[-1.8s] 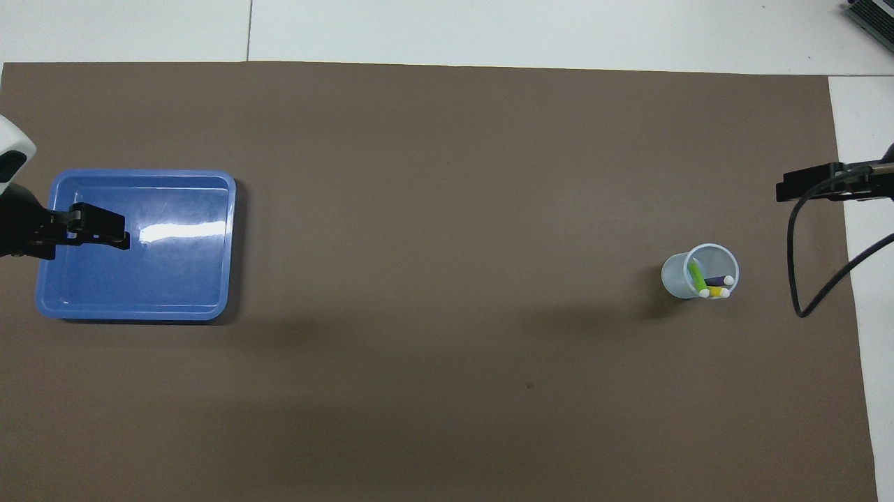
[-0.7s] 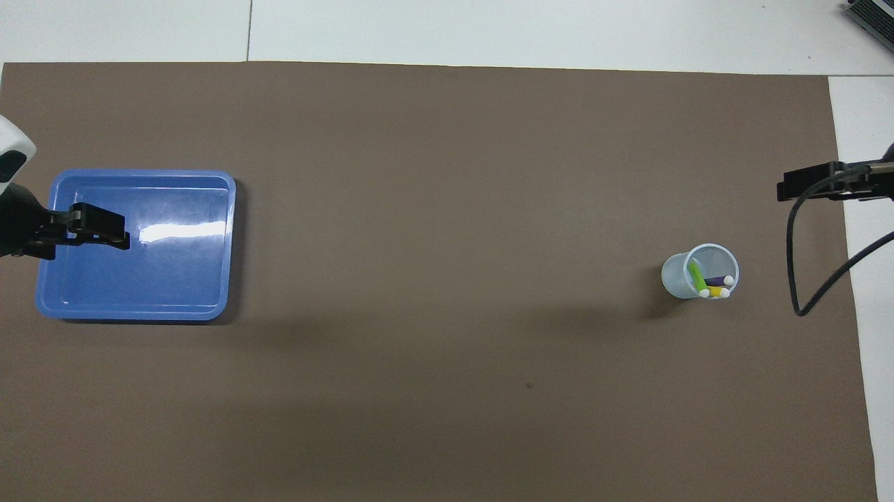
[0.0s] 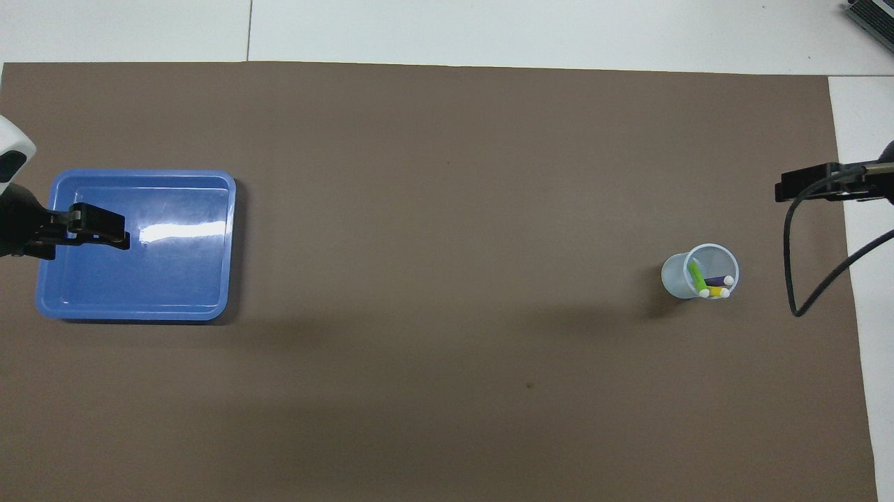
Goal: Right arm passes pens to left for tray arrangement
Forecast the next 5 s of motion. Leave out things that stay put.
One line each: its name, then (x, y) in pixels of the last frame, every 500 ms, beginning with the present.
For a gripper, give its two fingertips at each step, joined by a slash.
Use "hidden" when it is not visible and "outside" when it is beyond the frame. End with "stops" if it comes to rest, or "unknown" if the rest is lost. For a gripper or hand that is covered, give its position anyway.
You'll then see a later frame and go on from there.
robot's left gripper: (121, 240)/(50, 250) (121, 240)/(50, 250) (121, 240)/(50, 250) (121, 240)/(50, 250) (121, 240)/(50, 250) (121, 240)/(50, 250) (121, 240)/(50, 250) (121, 240)/(50, 250) (121, 240)/(50, 250) (122, 240)/(51, 250) (150, 241)/(78, 253)
robot's right gripper: (860, 191)/(783, 192) (844, 201)/(769, 201) (809, 225)/(739, 227) (785, 237)/(720, 238) (769, 247)/(707, 250) (751, 257)/(693, 260) (753, 268)/(701, 275) (757, 277)/(706, 285) (754, 277)/(708, 284) (745, 278)/(709, 284) (733, 281)/(720, 283)

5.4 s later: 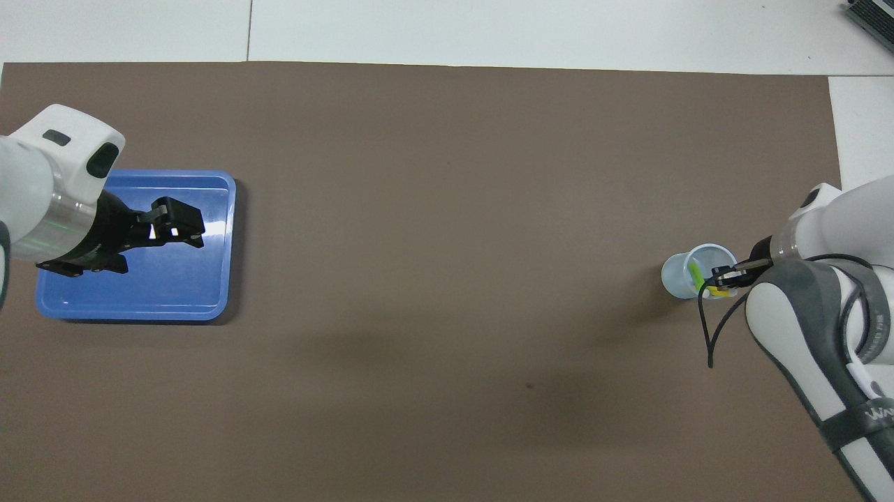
purple pen: (708, 282) (708, 282) (712, 282) (721, 282) (737, 283) (744, 283) (716, 284) (659, 281) (596, 279) (541, 280) (500, 285)
robot's left gripper: (193, 238)/(123, 262) (221, 238)/(159, 276) (242, 230)/(191, 283) (252, 230)/(209, 291) (268, 224)/(233, 289) (291, 219)/(265, 287) (321, 218)/(315, 288) (330, 221)/(335, 291) (348, 235)/(356, 305) (368, 240)/(379, 309) (415, 245)/(437, 315)
robot's right gripper: (732, 281)/(721, 283) (733, 282)/(723, 283) (742, 280)/(732, 282) (753, 282)/(742, 283) (771, 282)/(759, 283) (788, 282)/(776, 284) (759, 286)/(748, 288) (697, 283)/(688, 285) (639, 282)/(631, 284) (581, 284)/(573, 285) (552, 290)/(545, 292)

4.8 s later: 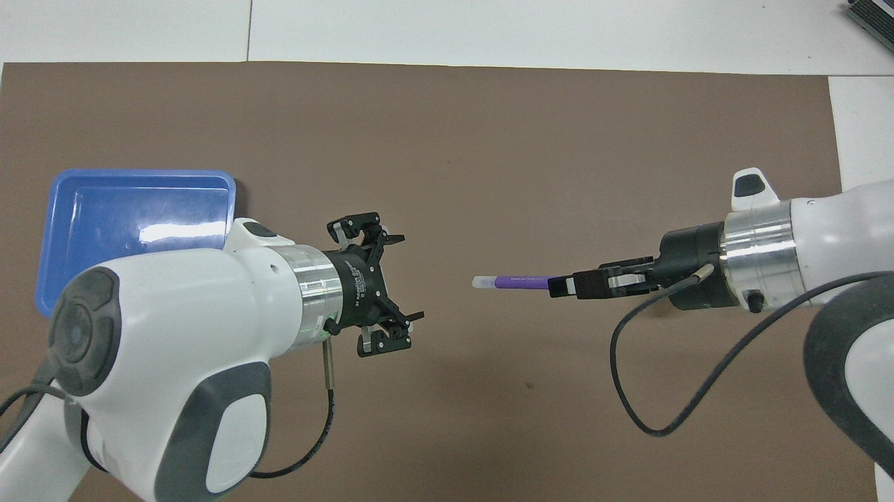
purple pen: (517, 283) (483, 287) (461, 291) (456, 292) (457, 291) (457, 293) (457, 293) (457, 292) (455, 294) (455, 304) (455, 304)
robot's left gripper: (396, 239)/(414, 309) (428, 248)/(454, 318) (455, 256)/(483, 327) (456, 265)/(480, 336) (462, 279)/(475, 345) (461, 283)/(473, 348) (462, 281)/(474, 341) (463, 279)/(474, 331) (460, 282)/(468, 329) (458, 291)/(461, 305) (457, 290)/(460, 304)
robot's right gripper: (561, 287)/(554, 288) (536, 293)/(530, 296) (495, 300)/(488, 303) stops

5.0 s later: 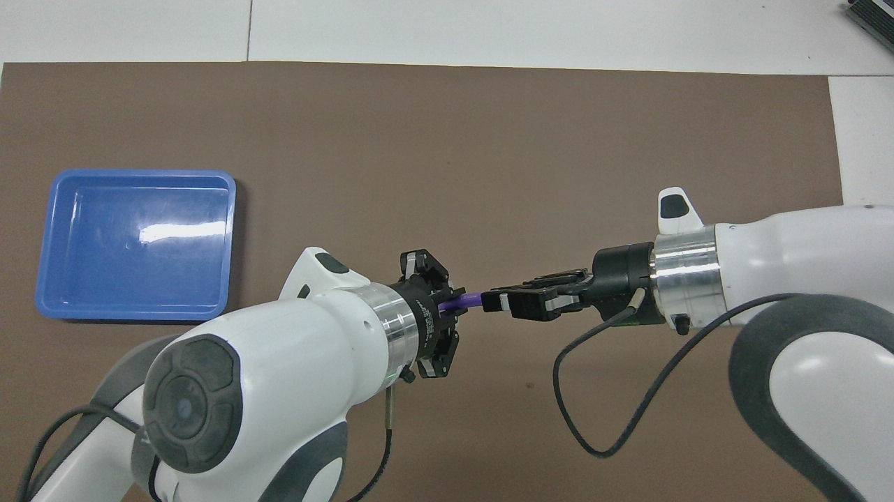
purple pen: (455, 304) (454, 303) (402, 279) (311, 255) (228, 254) (188, 263) (154, 258) (160, 248) (171, 240) (182, 241) (186, 243)
robot's left gripper: (457, 290)/(460, 304) (456, 290)/(458, 304) (398, 265)/(399, 279) (314, 242)/(312, 255) (227, 241)/(222, 252) (196, 259)/(187, 267) (162, 257)/(152, 260) (167, 246)/(157, 247) (181, 239)/(172, 239) (183, 238)/(168, 238) (191, 237)/(157, 238)
robot's right gripper: (495, 299)/(487, 302) (516, 287)/(487, 300) (554, 278)/(516, 296) (619, 265)/(576, 286) (679, 257)/(630, 282) (728, 254)/(674, 281) (742, 256)/(689, 282) (734, 261)/(686, 283) (731, 264)/(685, 285) (737, 267)/(697, 287) (735, 271)/(696, 291)

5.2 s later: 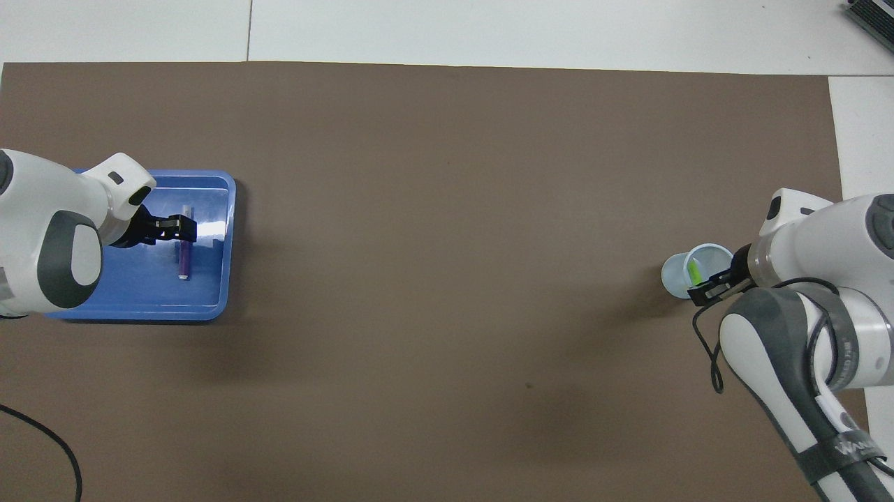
green pen: (694, 273) (694, 273) (696, 275) (696, 275) (696, 275) (696, 275) (697, 273) (697, 273) (701, 277) (719, 282) (738, 288)
robot's left gripper: (190, 234)/(154, 237) (192, 224)/(142, 241) (213, 231)/(164, 259) (256, 233)/(211, 269) (282, 237)/(240, 278) (313, 246)/(272, 287) (351, 259)/(311, 302) (357, 256)/(321, 302) (367, 253)/(337, 303) (381, 260)/(354, 312) (386, 249)/(364, 304)
robot's right gripper: (732, 273)/(697, 291) (724, 278)/(701, 291) (714, 283)/(709, 286) (716, 282)/(707, 287) (726, 277)/(697, 294) (719, 280)/(698, 292) (718, 281)/(708, 287) (718, 281)/(708, 287) (726, 283)/(717, 289) (750, 286)/(740, 292) (775, 295)/(764, 301)

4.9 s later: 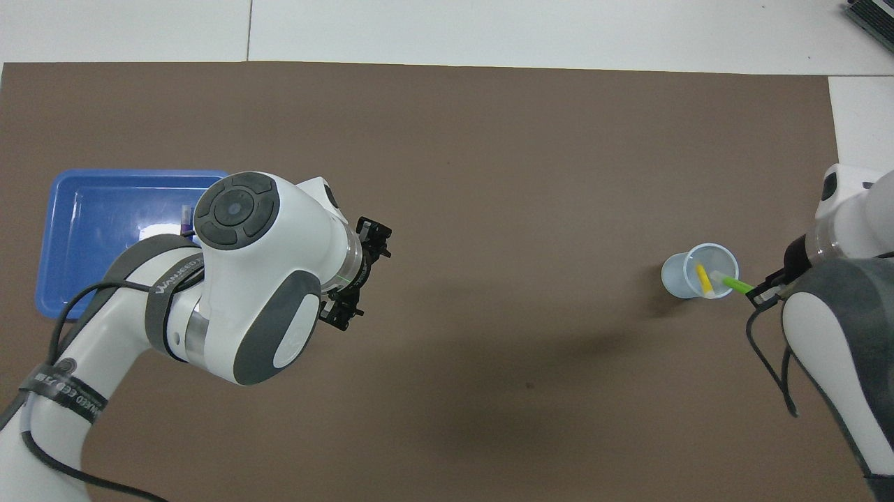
green pen: (738, 286) (741, 294) (681, 294) (639, 291) (597, 282) (552, 276) (540, 276) (531, 277) stops
robot's left gripper: (383, 252)/(359, 306) (398, 226)/(386, 287) (425, 225)/(420, 289) (436, 221)/(437, 286) (463, 228)/(463, 295) (495, 237)/(499, 305) (530, 261)/(535, 331) (544, 265)/(549, 330) (545, 270)/(550, 324) (544, 267)/(548, 313) (532, 258)/(537, 299)
robot's right gripper: (769, 291)/(757, 297) (784, 300)/(772, 307) (725, 301)/(715, 307) (682, 297)/(674, 303) (641, 290)/(634, 296) (595, 286)/(588, 292) (575, 285)/(569, 291) stops

